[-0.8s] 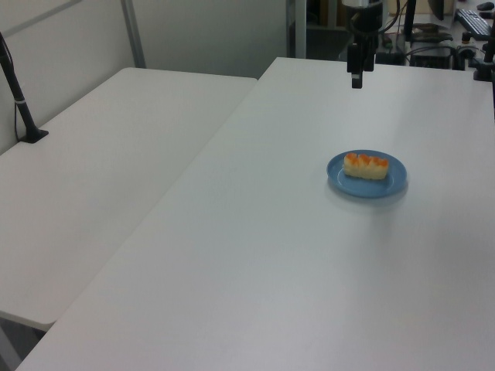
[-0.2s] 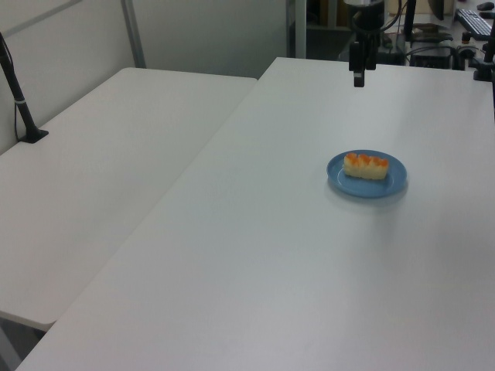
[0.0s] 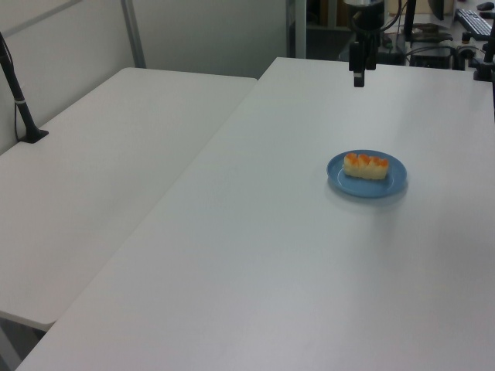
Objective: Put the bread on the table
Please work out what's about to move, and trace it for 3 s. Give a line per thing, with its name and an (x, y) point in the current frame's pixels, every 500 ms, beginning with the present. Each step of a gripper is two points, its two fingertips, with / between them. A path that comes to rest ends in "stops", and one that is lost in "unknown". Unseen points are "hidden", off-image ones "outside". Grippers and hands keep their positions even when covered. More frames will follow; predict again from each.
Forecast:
golden-topped bread loaf: (366, 166) (366, 166) (366, 166) (361, 156) (348, 123) (332, 115) (325, 124)
gripper: (370, 70)/(359, 86) (369, 86)/(359, 102) (371, 147)/(364, 167) (371, 164)/(368, 178) (352, 111)/(347, 120) (335, 119)/(329, 129) (327, 106)/(317, 124)

